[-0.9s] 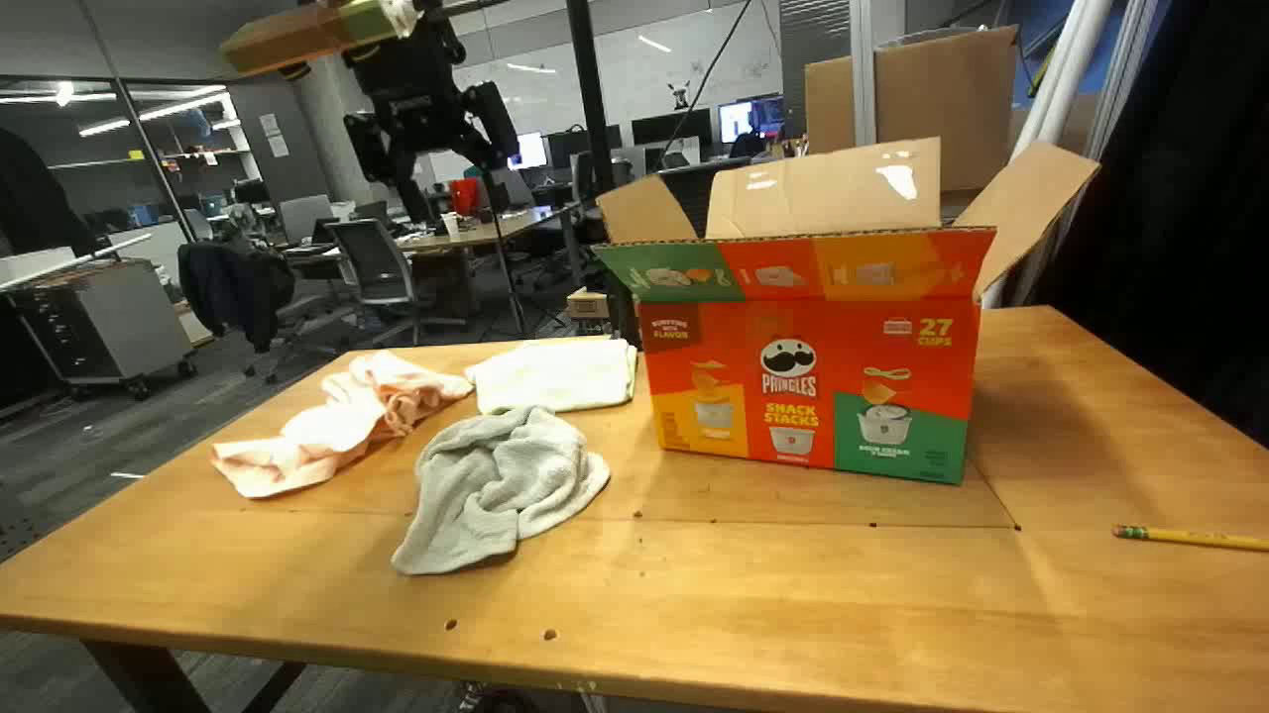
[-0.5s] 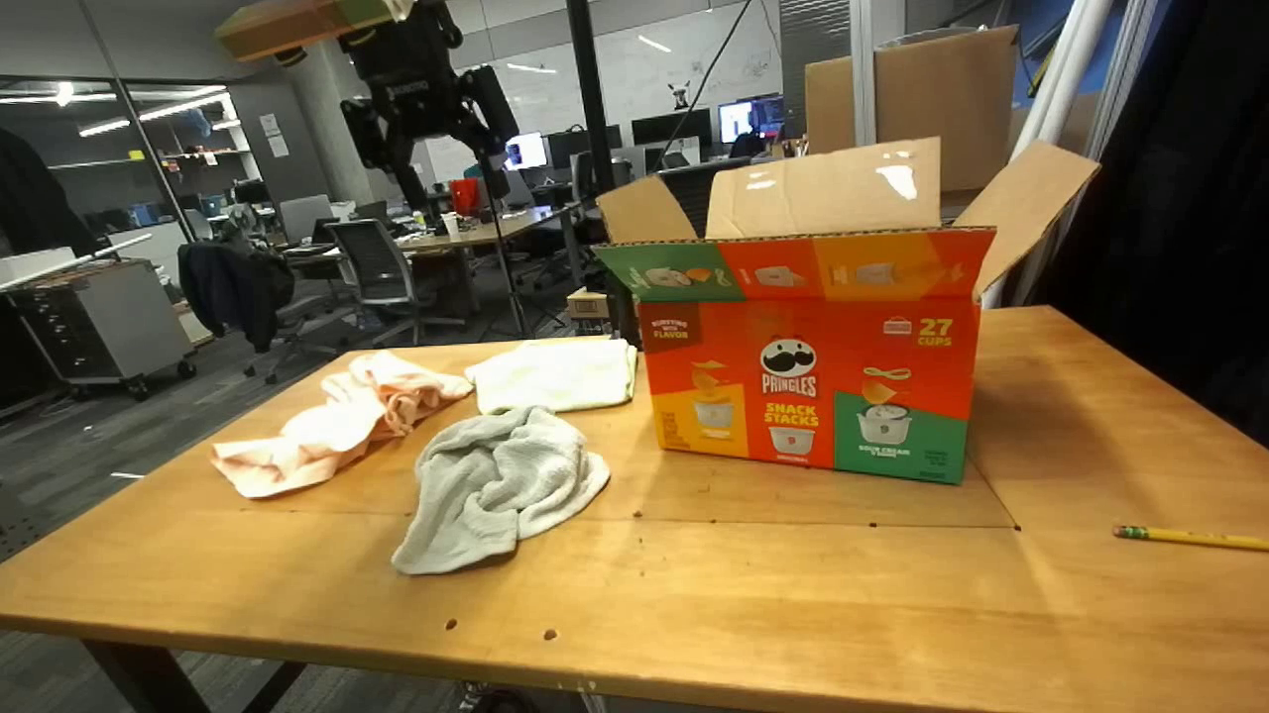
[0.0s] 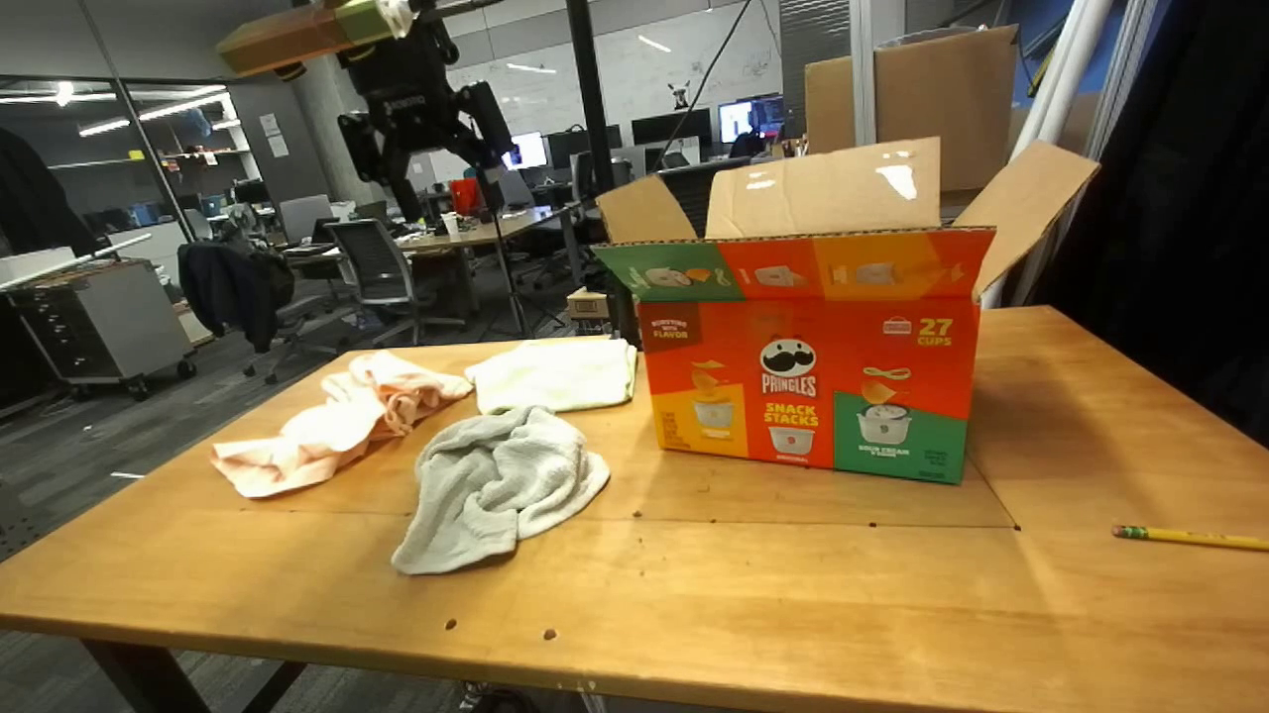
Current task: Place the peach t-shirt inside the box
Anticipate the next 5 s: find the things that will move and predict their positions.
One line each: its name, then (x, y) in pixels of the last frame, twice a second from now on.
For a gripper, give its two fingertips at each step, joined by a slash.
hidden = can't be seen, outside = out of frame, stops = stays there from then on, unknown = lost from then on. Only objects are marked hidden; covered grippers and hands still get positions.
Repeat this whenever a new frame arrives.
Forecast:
peach t-shirt: (341, 420) (341, 420) (341, 420) (341, 420) (341, 420) (341, 420) (341, 422) (341, 423) (369, 385) (404, 337) (442, 284)
gripper: (498, 209)/(422, 221) (426, 229)/(351, 243) (359, 261)/(285, 274) (352, 295)/(279, 309) (364, 340)/(291, 353) (372, 388)/(297, 403) (393, 428)/(324, 442) (375, 443)/(348, 449) (362, 401)/(358, 402) (399, 277)/(396, 278) (426, 128)/(423, 129)

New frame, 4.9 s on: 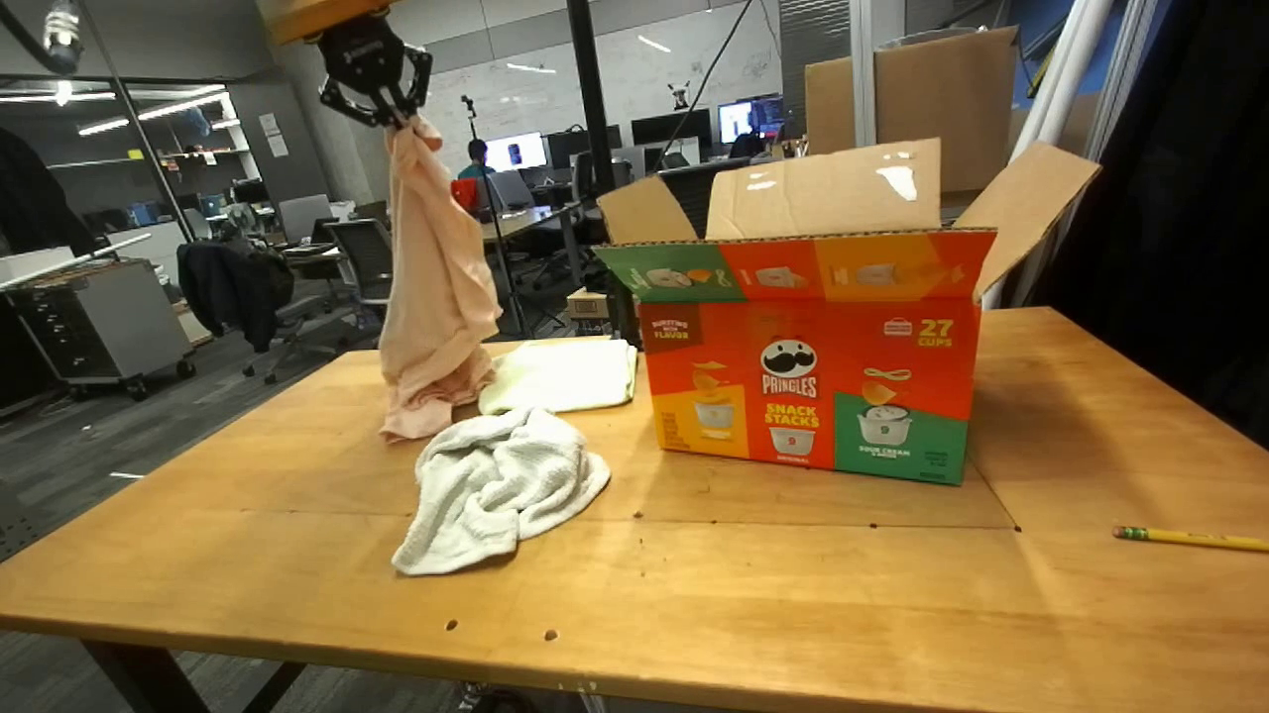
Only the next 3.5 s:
peach t-shirt: (434, 295) (497, 205) (595, 87) (599, 61) (685, 55) (772, 49) (776, 116) (751, 175)
gripper: (421, 148)/(418, 149) (482, 10)/(479, 12) outside outside outside outside outside outside

